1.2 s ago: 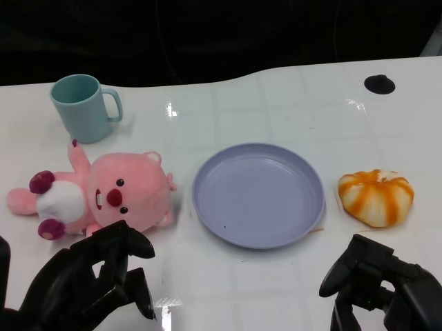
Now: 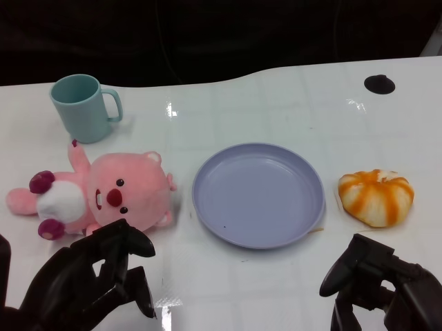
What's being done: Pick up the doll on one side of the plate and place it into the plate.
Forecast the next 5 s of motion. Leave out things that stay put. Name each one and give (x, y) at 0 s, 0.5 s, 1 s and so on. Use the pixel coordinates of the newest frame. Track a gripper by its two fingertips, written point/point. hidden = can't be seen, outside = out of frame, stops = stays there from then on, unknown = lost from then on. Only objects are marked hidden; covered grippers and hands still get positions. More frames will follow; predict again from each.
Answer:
pink plush doll: (102, 197) (102, 197) (102, 197) (102, 197) (102, 197) (102, 197) (102, 196) (101, 194) (100, 188) (104, 188) (111, 186)
left gripper: (153, 317)/(154, 254) (153, 317)/(154, 254) (153, 272)/(152, 219) (152, 221)/(150, 178) (122, 221)/(126, 166) (91, 222)/(102, 154) (79, 222)/(90, 158) (82, 219)/(89, 170) (85, 209)/(90, 168) (90, 207)/(92, 170) (97, 205)/(96, 166)

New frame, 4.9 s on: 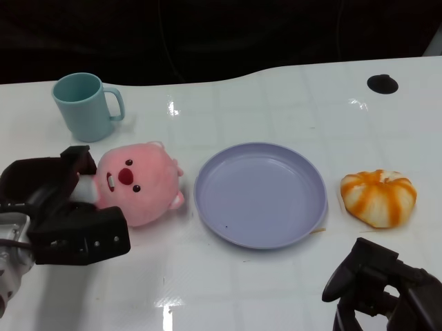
pink plush doll: (109, 189) (117, 172) (150, 160) (208, 157) (244, 169) (254, 178) (257, 186) (260, 194) stops
left gripper: (95, 208)/(94, 170) (106, 193)/(104, 151) (139, 182)/(137, 139) (196, 173)/(194, 136) (231, 178)/(229, 146) (236, 179)/(236, 143) (229, 176)/(235, 132) (222, 173)/(233, 120) (205, 209)/(218, 150) (181, 269)/(194, 207) (157, 329)/(171, 263)
right gripper: (337, 330)/(324, 300) (337, 330)/(323, 299) (335, 330)/(321, 299) (332, 330)/(318, 300) (329, 330)/(315, 302) (327, 330)/(313, 303) (327, 330)/(313, 302) (327, 330)/(313, 302) (327, 330)/(313, 301) stops

